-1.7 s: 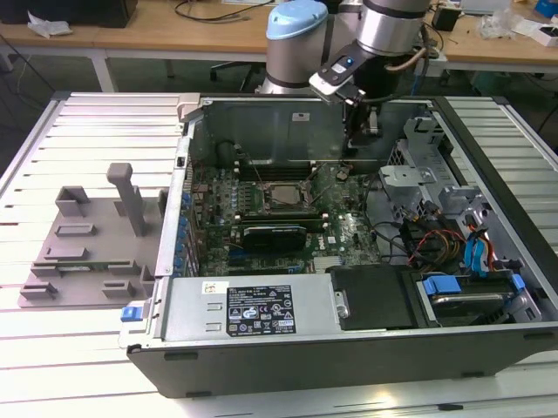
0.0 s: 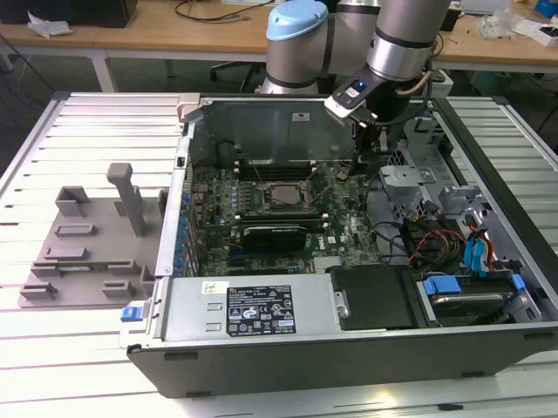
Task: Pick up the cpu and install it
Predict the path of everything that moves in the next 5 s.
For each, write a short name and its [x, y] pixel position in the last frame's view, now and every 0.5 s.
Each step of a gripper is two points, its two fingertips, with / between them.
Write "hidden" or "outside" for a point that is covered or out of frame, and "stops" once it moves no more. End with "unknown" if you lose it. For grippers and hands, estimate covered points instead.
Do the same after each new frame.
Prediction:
metal CPU socket load plate: [321, 185] [321, 185] [321, 185] [321, 185] [320, 184] [313, 181] [310, 181] [306, 182] [297, 187] [288, 192] [287, 193]
gripper: [358, 171]/[358, 171] [354, 171]/[354, 171] [349, 172]/[349, 172] [343, 173]/[343, 173] [337, 174]/[337, 174] [328, 175]/[328, 174] [323, 175]/[323, 175] [318, 175]/[318, 175] [312, 175]/[312, 175] [305, 177]/[305, 177] [293, 182]/[293, 181]

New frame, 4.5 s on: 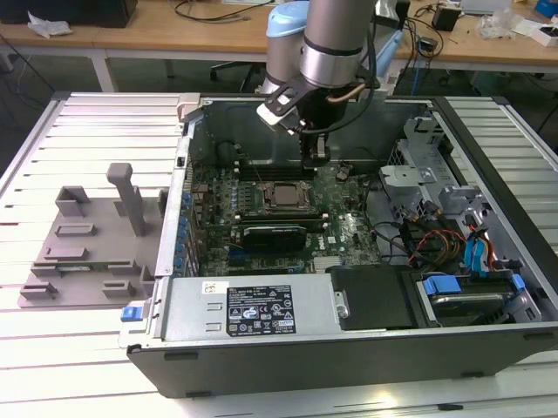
gripper: [305, 177]/[305, 177] [293, 182]/[293, 181] [282, 186]/[282, 186] [273, 194]/[273, 194] [273, 195]/[273, 195] [279, 195]/[279, 195] [282, 186]/[282, 186] [284, 173]/[283, 173] stops

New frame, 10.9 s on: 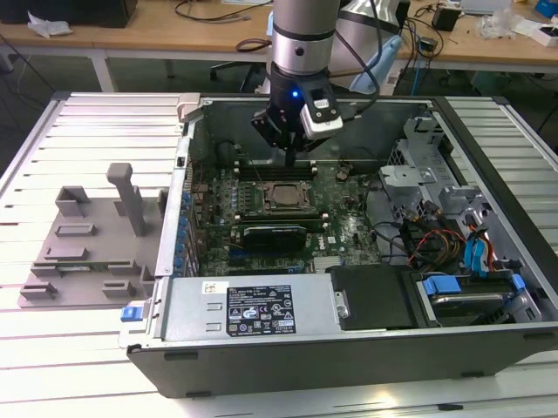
gripper: [289, 167]/[289, 167] [289, 167]/[289, 167] [289, 167]/[288, 167] [289, 169]/[289, 169] [283, 169]/[282, 169] [268, 168]/[268, 168] [255, 168]/[255, 168] [242, 167]/[242, 167] [241, 163]/[241, 163] [242, 163]/[242, 163] [247, 163]/[247, 163]

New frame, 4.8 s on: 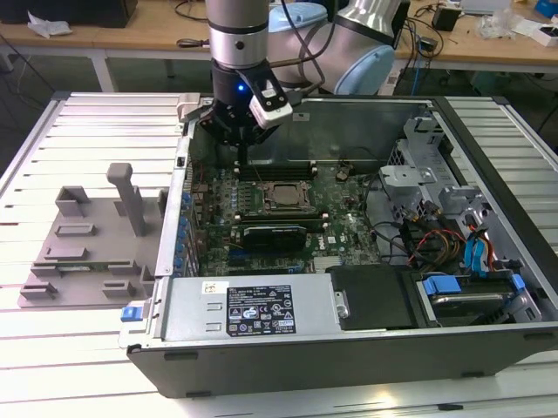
thin metal socket lever: [256, 172] [259, 171] [262, 170] [266, 170] [270, 171] [274, 172] [278, 173] stops
gripper: [244, 163]/[244, 163] [251, 163]/[251, 163] [256, 163]/[256, 163] [258, 163]/[258, 163] [261, 163]/[261, 163] [262, 163]/[261, 163] [262, 161]/[262, 161] [266, 164]/[265, 164] [266, 168]/[265, 168] [266, 172]/[265, 172] [269, 174]/[268, 174]

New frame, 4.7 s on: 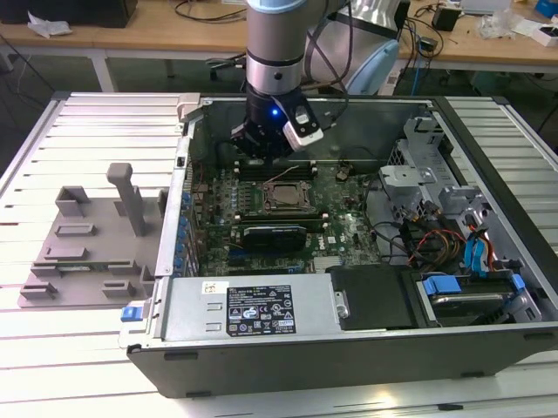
gripper: [267, 173]/[267, 173] [270, 175]/[269, 175] [272, 176]/[272, 176] [274, 178]/[274, 178] [276, 178]/[276, 178] [278, 179]/[277, 179] [281, 181]/[281, 181] [284, 179]/[283, 179] [285, 180]/[285, 180] stops

